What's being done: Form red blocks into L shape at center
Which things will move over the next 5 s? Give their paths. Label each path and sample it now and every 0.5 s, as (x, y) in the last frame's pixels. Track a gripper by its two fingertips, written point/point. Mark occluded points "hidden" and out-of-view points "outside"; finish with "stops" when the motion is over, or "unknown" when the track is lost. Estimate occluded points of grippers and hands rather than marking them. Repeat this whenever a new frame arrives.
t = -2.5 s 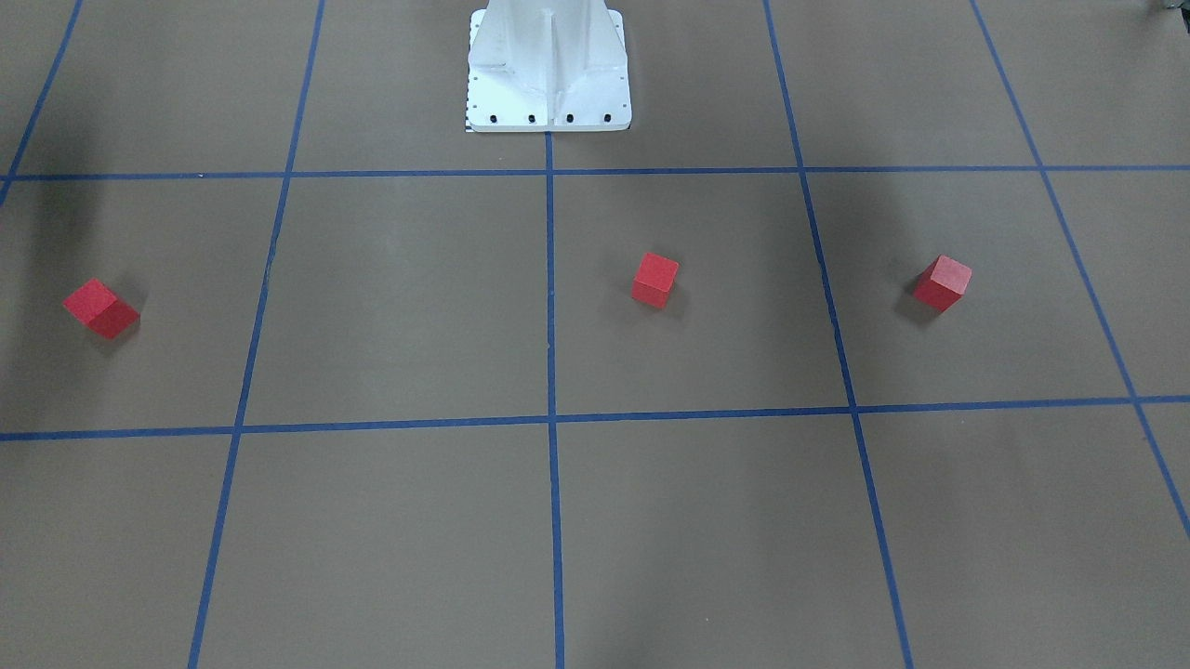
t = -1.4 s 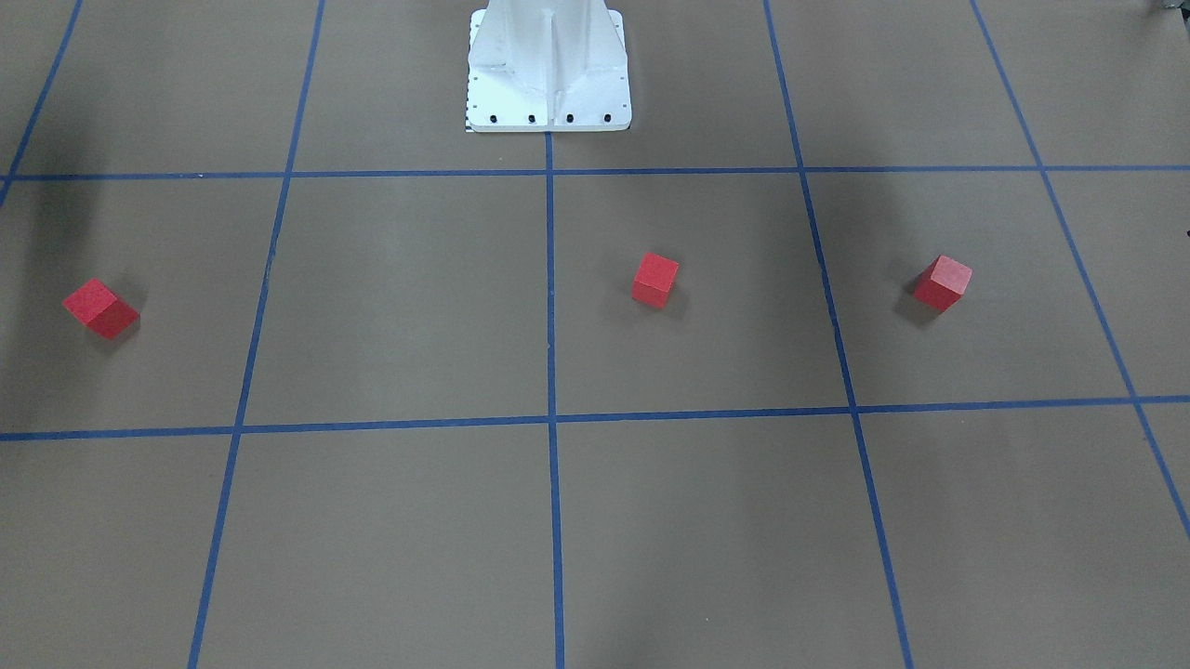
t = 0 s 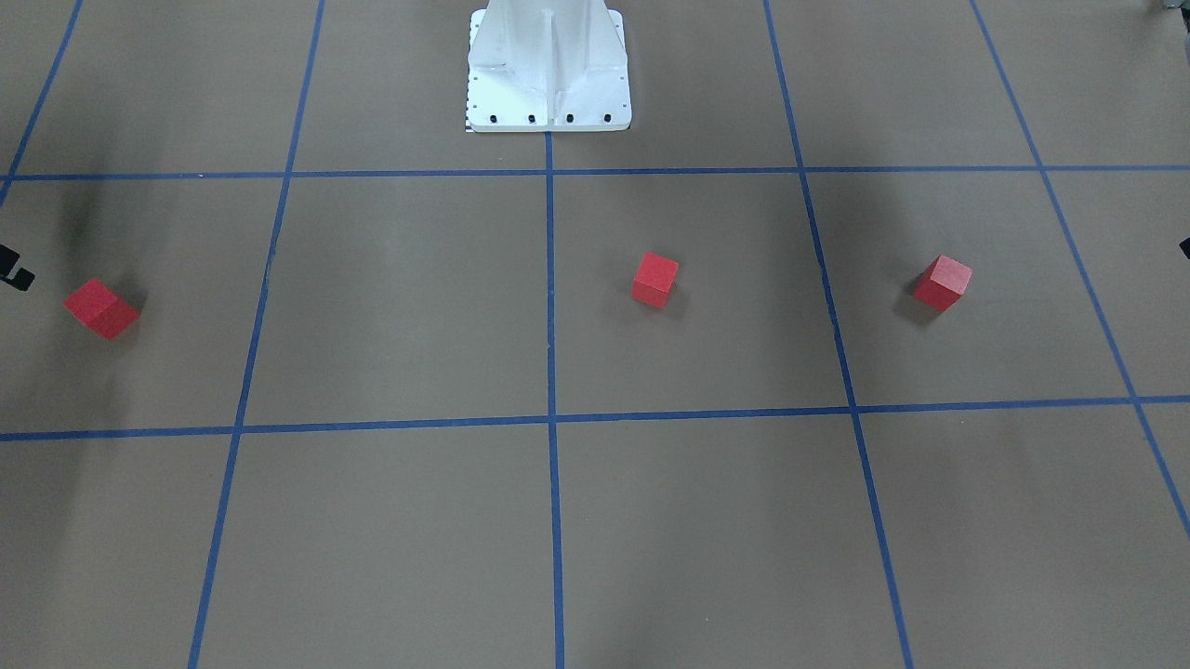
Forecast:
red block: (102, 308) (102, 308) (102, 308) (102, 308) (102, 308) (102, 308) (102, 308) (102, 308) (108, 309) (188, 316) (269, 324)
robot's right gripper: (21, 283)/outside (51, 287)/outside (77, 294)/(23, 268) (82, 299)/(30, 271) (93, 301)/(44, 272) (116, 312)/(70, 283) (121, 317)/(76, 287) (121, 318)/(76, 288) (119, 319)/(79, 292) (117, 317)/(90, 300) (206, 331)/(175, 320)

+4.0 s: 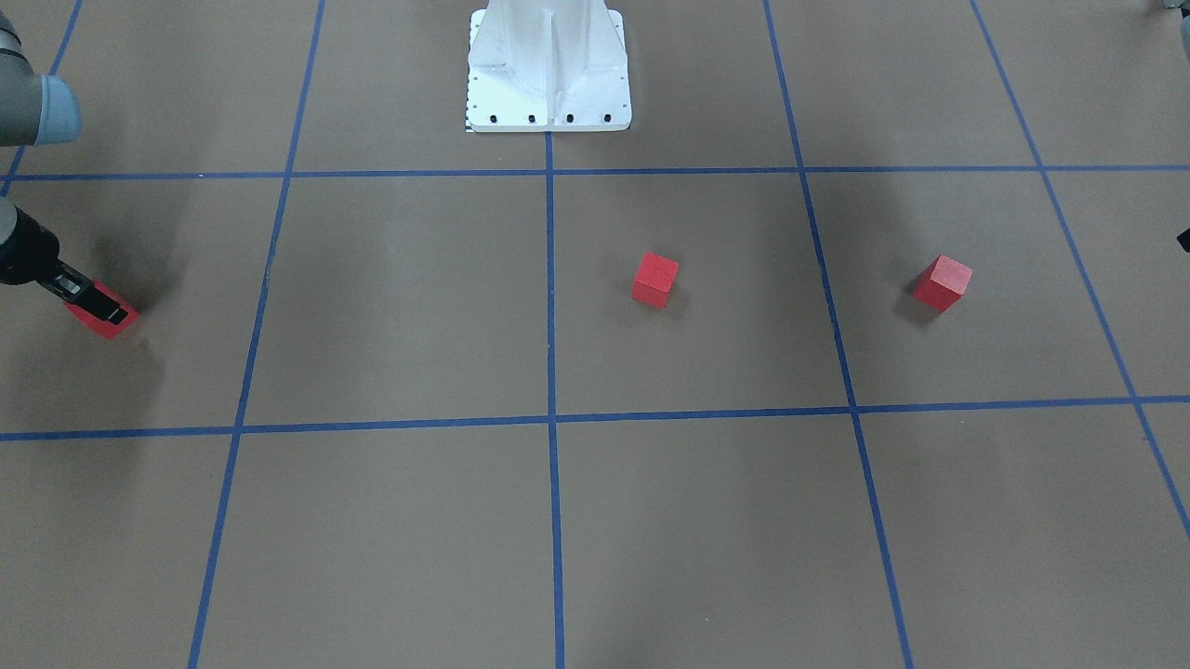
red block: (102, 308) (182, 316) (263, 323) (354, 321) (459, 308) (545, 298) stops
robot's right gripper: (120, 319)/(79, 292) (116, 317)/(89, 299) (194, 330)/(164, 318) (373, 314)/(338, 309) (511, 284)/(473, 283) (561, 292)/(524, 291) stops

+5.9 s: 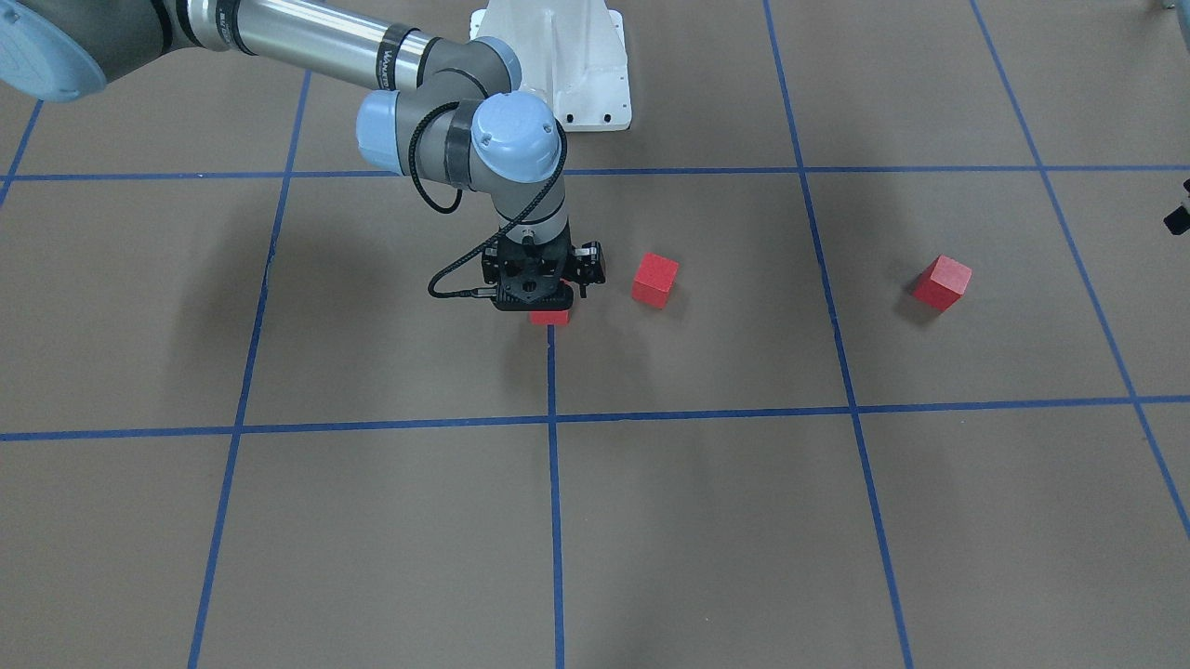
robot's left gripper: outside/(1174, 228) (1161, 223)/(1094, 216) (984, 229)/(914, 215) (798, 243)/(732, 228) (720, 269)/(658, 254) (699, 274)/(638, 257) (695, 281)/(636, 261) (689, 285)/(631, 265) (676, 292)/(622, 272) (675, 293)/(626, 276) (668, 292)/(634, 280)
robot's right gripper: (578, 293)/(517, 294) (555, 278)/(488, 278) (422, 276)/(349, 279) (329, 292)/(254, 296) (306, 296)/(230, 302) stops

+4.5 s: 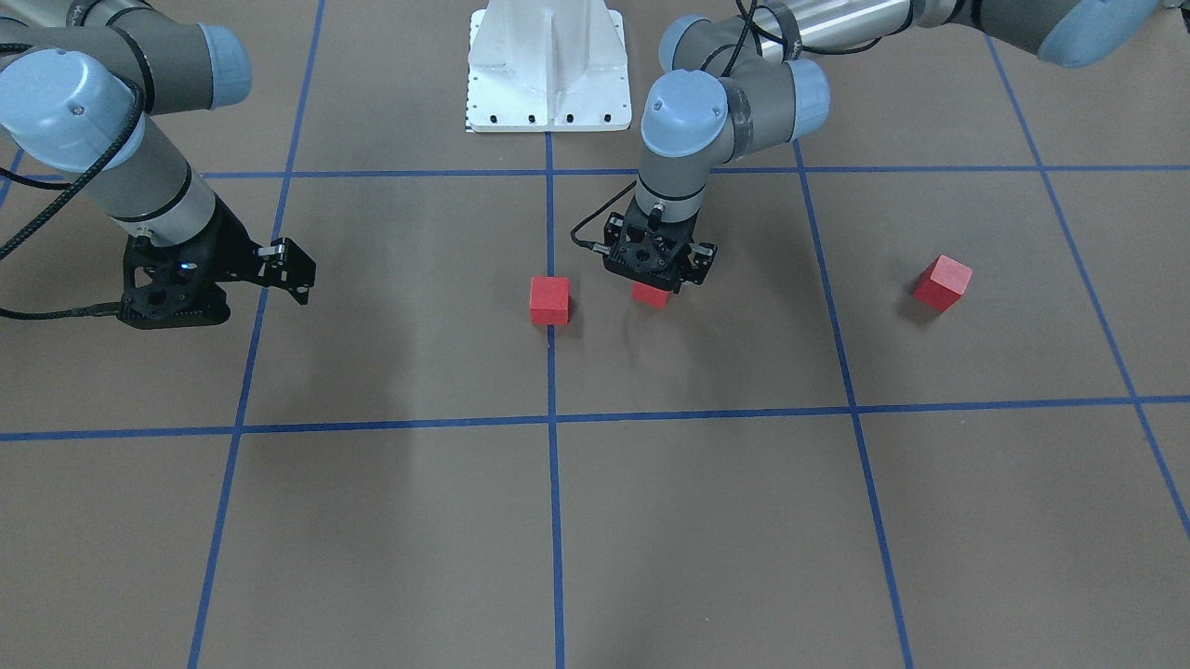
red block: (654, 281) (641, 292) (627, 302) (605, 314) (573, 325) (540, 337) (539, 337) (541, 336) hidden hidden hidden
robot's left gripper: (675, 293)/(626, 276) (668, 293)/(634, 281) (662, 300)/(625, 289) (616, 331)/(578, 322) (579, 351)/(540, 347) (554, 347)/(515, 345) (557, 347)/(518, 345) (560, 348)/(521, 347) stops
robot's right gripper: (304, 298)/(228, 303) (303, 298)/(227, 303) (302, 298)/(227, 303) (287, 300)/(210, 304) (275, 301)/(199, 304) stops

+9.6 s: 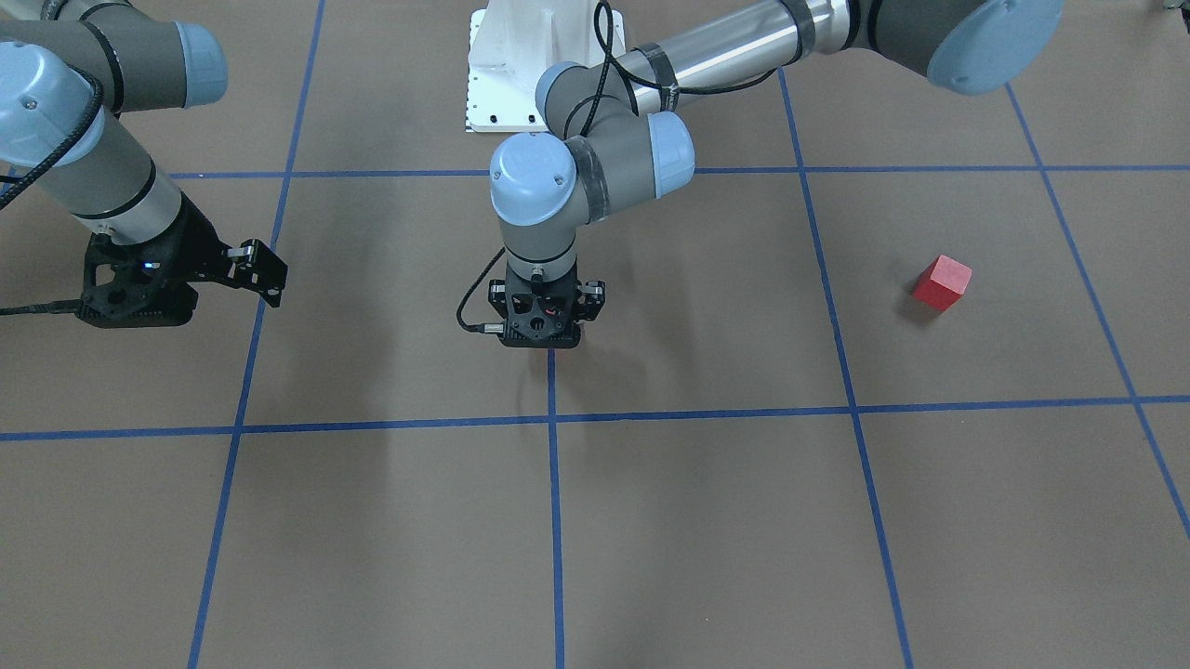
robot's left gripper: (566, 334)/(528, 333) (579, 329)/(515, 327) (595, 305)/(528, 301) (751, 285)/(684, 277) (934, 298)/(867, 278) (990, 290)/(924, 267) (991, 305)/(927, 285) (984, 311)/(921, 291) (967, 306)/(907, 285) stops

